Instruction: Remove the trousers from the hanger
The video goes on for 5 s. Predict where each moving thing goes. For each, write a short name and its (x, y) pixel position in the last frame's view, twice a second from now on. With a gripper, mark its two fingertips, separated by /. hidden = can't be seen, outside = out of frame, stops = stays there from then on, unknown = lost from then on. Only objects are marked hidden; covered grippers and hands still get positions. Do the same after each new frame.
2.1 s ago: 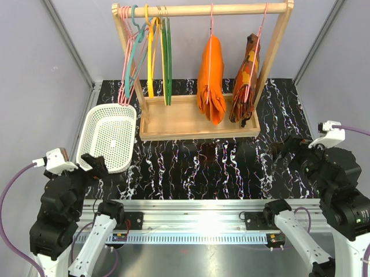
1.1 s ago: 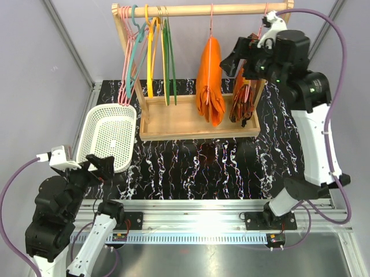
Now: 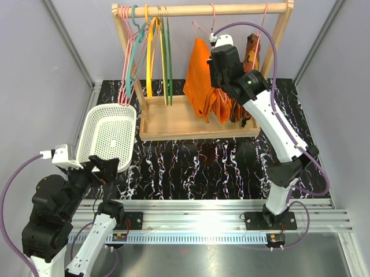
orange trousers: (206, 85) (211, 87) (213, 87) (214, 98) (216, 128) (190, 138) (185, 133) (205, 131) (210, 124) (215, 122) (221, 120)
pink wire hanger: (210, 57) (214, 56) (216, 54) (216, 66) (215, 99) (190, 114) (187, 107) (206, 107) (217, 103) (223, 101) (231, 100)
robot's left gripper: (96, 161)/(118, 158) (105, 158)/(126, 159) (118, 144)/(137, 155) (125, 138)/(144, 149) (127, 139)/(146, 147) (137, 143)/(156, 148) (170, 149)/(191, 164) (185, 141)/(208, 155) (199, 146)/(219, 159) (202, 141)/(221, 153) (202, 136)/(219, 145)
robot's right gripper: (216, 77)/(219, 77) (218, 76)/(218, 76) (220, 66)/(220, 66) (224, 75)/(224, 75) (224, 113)/(224, 113) (198, 134)/(198, 134) (197, 129)/(197, 129) (211, 131)/(211, 131) (221, 126)/(221, 126) (224, 125)/(224, 125) (230, 124)/(230, 124)

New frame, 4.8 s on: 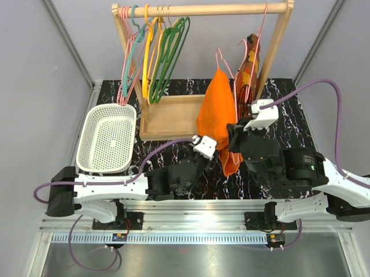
orange trousers: (220, 120) (222, 121) (223, 121) (223, 121) (224, 118) (219, 119) (215, 123) (214, 130) (213, 133) (206, 138) (193, 102)
pink wire hanger: (231, 100) (232, 100) (232, 100) (232, 100) (234, 98) (227, 99) (224, 104) (224, 112) (225, 119) (227, 128) (237, 145)
bunch of coloured hangers: (150, 57) (151, 57) (152, 57) (156, 57) (159, 57) (160, 57) (159, 57) (157, 57) stops
robot's left gripper: (207, 140)/(217, 145) (208, 138)/(221, 146) (209, 140)/(226, 153) (209, 140)/(226, 155) (211, 143)/(227, 158) (204, 138)/(221, 150) (202, 135)/(216, 142) (203, 130)/(216, 136) (207, 133)/(210, 134) (206, 130)/(208, 131) (186, 76)/(189, 77)
robot's right gripper: (230, 124)/(230, 124) (231, 123)/(231, 123) (231, 123)/(231, 123) (232, 123)/(232, 123) (233, 122)/(233, 122) (228, 122)/(228, 122) (223, 126)/(223, 126) (224, 132)/(224, 132) (225, 140)/(225, 140) (228, 154)/(228, 154) (241, 169)/(241, 169)

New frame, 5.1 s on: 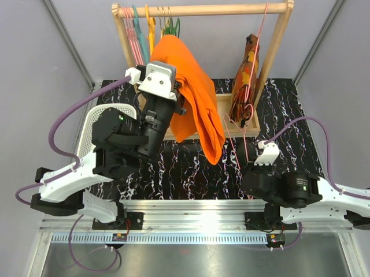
orange trousers: (189, 92) (149, 79) (98, 95) (91, 109) (82, 125) (77, 133) (79, 139) (93, 138) (102, 138) (104, 140) (109, 142)
pink wire hanger: (240, 150) (236, 151) (226, 149) (223, 149) (219, 149) (216, 148) (215, 147) stops
robot's left gripper: (179, 67)/(183, 68) (128, 44)/(132, 44) (60, 57)/(64, 56) (56, 77)/(60, 77) (65, 101)/(68, 101) (58, 121)/(60, 120) (65, 124)/(68, 124) (93, 123)/(95, 123) (109, 123)/(111, 124) (100, 120)/(122, 119) (94, 137)/(111, 129)
robot's right gripper: (242, 169)/(242, 169) (238, 169)/(238, 169) (230, 168)/(230, 168) (227, 167)/(227, 167) (224, 167)/(224, 167) stops

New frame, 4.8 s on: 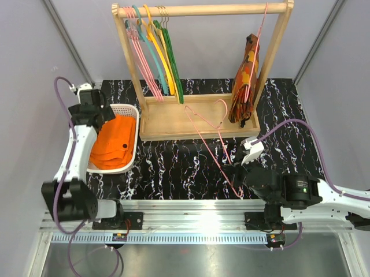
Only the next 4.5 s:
pink wire hanger: (216, 144) (213, 144) (217, 128) (230, 81) (235, 55) (228, 54) (227, 53) (228, 56) (229, 56) (230, 54)
pink wire hanger: (255, 57) (255, 57) (255, 57) (255, 57) (255, 57) (255, 57) (258, 57) (261, 57) stops
robot's left gripper: (86, 124)/(107, 116) (102, 144)/(116, 137) (95, 133)/(113, 123) (83, 144)/(104, 132) (89, 149)/(109, 140) (92, 149)/(112, 140) (85, 151)/(106, 140) (85, 151)/(107, 142) (87, 150)/(110, 143) (88, 150)/(111, 144)
robot's right gripper: (222, 166)/(222, 166) (220, 165)/(220, 165) (223, 151)/(223, 151) (236, 100)/(236, 100) (231, 72)/(231, 72) (227, 77)/(227, 77) (224, 88)/(247, 88) (260, 132)/(285, 132) (267, 146)/(292, 147) (268, 146)/(294, 147)

